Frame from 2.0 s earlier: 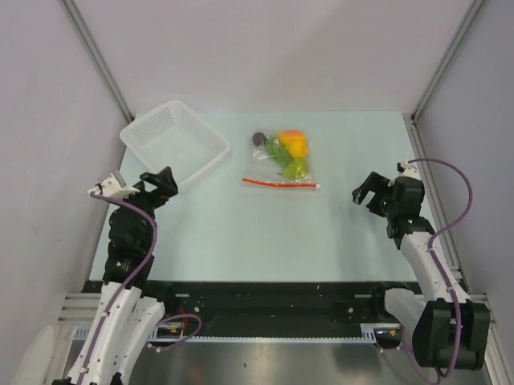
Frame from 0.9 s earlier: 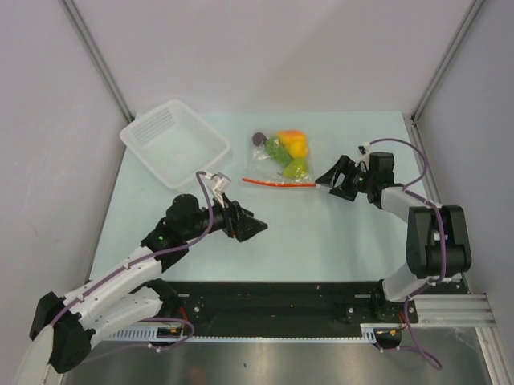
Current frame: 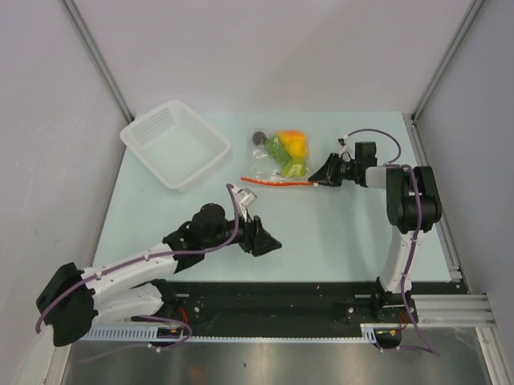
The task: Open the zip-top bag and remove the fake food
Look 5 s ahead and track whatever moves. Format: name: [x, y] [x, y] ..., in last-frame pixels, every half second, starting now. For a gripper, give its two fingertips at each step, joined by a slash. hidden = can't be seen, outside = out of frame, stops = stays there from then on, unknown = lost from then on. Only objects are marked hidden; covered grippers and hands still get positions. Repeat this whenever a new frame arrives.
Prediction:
clear zip-top bag with orange zipper: [279, 159] [279, 167] [277, 176] [278, 179] [280, 183] [280, 184] [280, 184] [280, 184] [280, 184] [283, 188] [283, 191]
green fake pear: [294, 168] [288, 180] [280, 189] [281, 192] [283, 193] [283, 195] [283, 195] [283, 195] [282, 198] [283, 202] [283, 207]
yellow fake lemon: [297, 149] [300, 163] [296, 172] [298, 176] [300, 183] [301, 186] [301, 186] [302, 188] [302, 189] [303, 192] [303, 194]
orange fake mango: [292, 138] [298, 150] [298, 158] [300, 161] [303, 169] [304, 172] [304, 173] [305, 175] [305, 176] stops
green fake grapes: [277, 151] [279, 158] [278, 164] [279, 167] [281, 172] [282, 174] [283, 175] [283, 176] [283, 178] [284, 181] [284, 184]
dark purple fake plum: [259, 138] [266, 144] [268, 147] [269, 149] [274, 156] [274, 159] [275, 160] [276, 160] [276, 162] stops
robot's left gripper: [271, 236]/[281, 244] [278, 240]/[287, 245] [276, 242]/[284, 245] [278, 234]/[287, 236] [286, 230]/[295, 230] [286, 223]/[293, 222] [287, 225]/[293, 223] [288, 221]/[289, 221] [285, 222]/[286, 222] [286, 223]/[286, 223] [289, 228]/[289, 228]
robot's right gripper: [309, 180]/[310, 180] [297, 194]/[297, 194] [286, 201]/[291, 206] [288, 206]/[288, 206] [288, 209]/[288, 209] [287, 211]/[287, 211] [287, 210]/[287, 210] [287, 210]/[287, 210] [287, 213]/[287, 213] [290, 218]/[290, 218] [294, 219]/[297, 223]

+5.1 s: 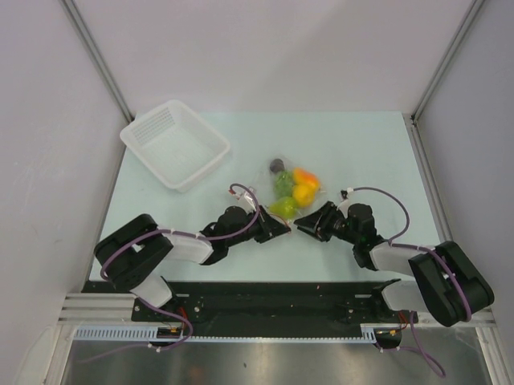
clear zip-top bag with orange zipper: [283, 192] [283, 192] [283, 194] [284, 194] [284, 195] [283, 196] [282, 201] stops
green fake pear: [284, 208] [284, 208] [284, 210] [284, 209] [284, 210] [284, 213] [284, 218] [283, 219] [282, 219] stops
yellow fake lemon: [303, 195] [303, 196] [303, 198] [304, 200] [304, 201] [304, 202] [304, 204] stops
orange fake mango: [306, 180] [306, 180] [307, 182] [308, 185] [308, 186] [308, 186] [308, 188] stops
robot's left gripper: [289, 229]/[290, 229] [289, 231]/[289, 230] [289, 232]/[290, 232] [285, 231]/[285, 231] [282, 230]/[283, 230] [284, 235]/[285, 235] [283, 245]/[287, 244] [279, 246]/[286, 243] [278, 247]/[284, 245] [279, 246]/[282, 245] [282, 244]/[282, 244]
robot's right gripper: [295, 221]/[298, 225] [293, 226]/[296, 231] [289, 230]/[289, 230] [291, 228]/[291, 228] [291, 228]/[291, 228] [289, 230]/[291, 233] [288, 234]/[290, 239] [289, 239]/[293, 246] [282, 240]/[282, 240] stops

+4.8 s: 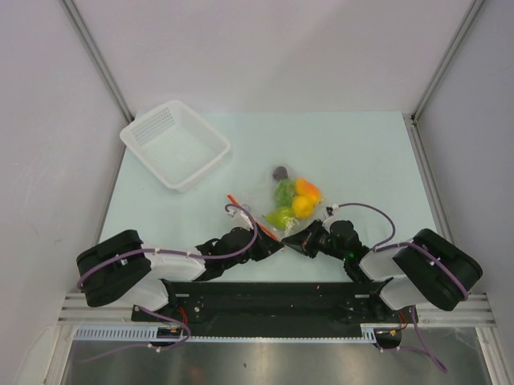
clear zip-top bag with orange zipper: [281, 202] [282, 203] [282, 203] [283, 200] [285, 196] [288, 194] [289, 194] [290, 193] [292, 196] [292, 199] [292, 200]
green fake pear: [280, 217] [280, 216] [280, 218] [281, 213] [286, 204] [290, 200] [290, 200] hidden hidden hidden hidden
yellow fake lemon: [302, 207] [303, 208] [303, 210] [303, 206] [306, 198] [308, 197] [308, 197] [310, 203] [309, 209] [308, 212] [308, 213]
robot's left gripper: [281, 244]/[282, 244] [278, 242]/[278, 242] [279, 238]/[279, 238] [261, 243]/[272, 242] [267, 212]/[282, 223] [274, 207]/[284, 224] [290, 213]/[292, 219] [292, 205]/[292, 205] [291, 204]/[291, 204] [295, 205]/[295, 205] [294, 208]/[294, 208]
robot's right gripper: [282, 240]/[282, 240] [282, 238]/[282, 238] [283, 236]/[283, 236] [283, 229]/[283, 229] [290, 220]/[290, 220] [298, 220]/[298, 220] [297, 218]/[297, 218] [304, 201]/[315, 203] [315, 197]/[327, 190] [295, 214]/[302, 199] [299, 204]/[301, 200]

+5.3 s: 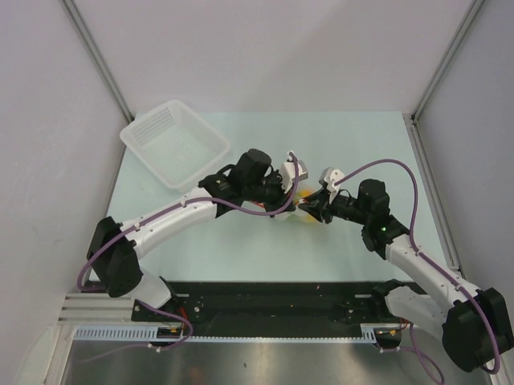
orange fake mango: [306, 197] [306, 197] [306, 197] [307, 197] [308, 198] [312, 199] [314, 201] [313, 203] stops
robot's left gripper: [295, 208]/[295, 208] [293, 201]/[299, 213] [300, 195]/[303, 204] [303, 199]/[306, 208] [305, 204]/[305, 204] [290, 200]/[290, 200] [257, 203]/[257, 203] [248, 199]/[248, 199] [246, 197]/[246, 197] stops
robot's right gripper: [298, 205]/[301, 200] [300, 205]/[300, 205] [300, 207]/[300, 207] [300, 208]/[300, 208] [302, 206]/[302, 206] [319, 191]/[319, 191] [326, 186]/[326, 186] [325, 195]/[330, 191] [315, 199]/[331, 187] [293, 192]/[302, 182] [292, 195]/[296, 189]

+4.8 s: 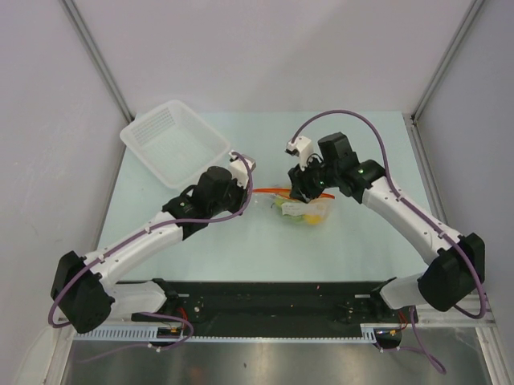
clear zip-top bag with orange zipper: [297, 205] [297, 204] [296, 204] [293, 209] [294, 209] [306, 207] stops
green fake pear: [291, 201] [290, 200] [286, 201] [284, 207] [286, 206] [303, 197] [297, 203] [296, 205] [298, 207] hidden hidden
yellow fake lemon: [312, 216] [311, 216] [306, 214] [304, 220] [304, 221] [308, 225] stops
orange fake mango: [314, 206] [315, 207] [314, 207] [313, 214] [314, 216] [323, 222] stops
dark purple fake plum: hidden hidden [276, 193] [276, 195] [278, 195] hidden [302, 186] [302, 186] [303, 187] hidden hidden
robot's left gripper: [247, 196]/[247, 196] [244, 193]/[248, 195] [243, 191]/[260, 198] [257, 228]/[271, 228] [268, 216]/[280, 215] [281, 194]/[281, 194] [259, 201]/[270, 205] [290, 199]/[292, 200] [292, 190]/[306, 198] [286, 197]/[308, 206] [292, 195]/[314, 202]
robot's right gripper: [291, 196]/[298, 187] [293, 191]/[293, 191] [296, 183]/[296, 183] [287, 192]/[287, 192] [293, 193]/[293, 193] [315, 196]/[315, 196] [308, 200]/[308, 200] stops

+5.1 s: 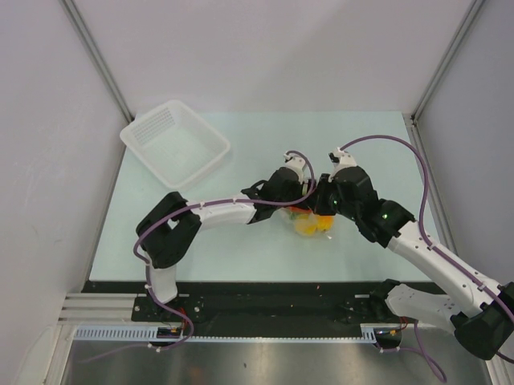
clear zip-top bag with orange zipper: [308, 210] [311, 209] [313, 208] [316, 209] [318, 207] [317, 208] [312, 224] stops
green fake pear: hidden hidden hidden hidden [317, 195] [313, 197] hidden [316, 210] [320, 205] [317, 205] [315, 201]
yellow fake lemon: [305, 225] [308, 225] [312, 225] [317, 227] [323, 224] [322, 226] [312, 240] [319, 244] [321, 238] [316, 227] [312, 224]
orange fake mango: [324, 220] [326, 220] [329, 220] [330, 221] hidden hidden [330, 236] [333, 237] hidden [328, 216] [328, 215]
dark purple fake plum: hidden hidden hidden [310, 183] [312, 181] [312, 182] hidden [314, 197] [317, 193] [313, 192] [308, 191]
robot's left gripper: [293, 195]/[314, 201] [299, 200]/[300, 200] [296, 208]/[312, 215] [302, 220]/[319, 226] [313, 217]/[318, 218] [301, 218]/[309, 221] [295, 223]/[314, 230] [300, 236]/[319, 243] [308, 232]/[325, 235] [303, 229]/[318, 233] [299, 225]/[313, 233]
robot's right gripper: [306, 200]/[306, 200] [307, 200]/[307, 200] [307, 200]/[307, 200] [309, 209]/[309, 209] [309, 212]/[309, 212] [307, 212]/[307, 212] [292, 217]/[292, 217] [305, 227]/[305, 227] [306, 229]/[306, 229] [311, 230]/[311, 230] [322, 228]/[322, 228]

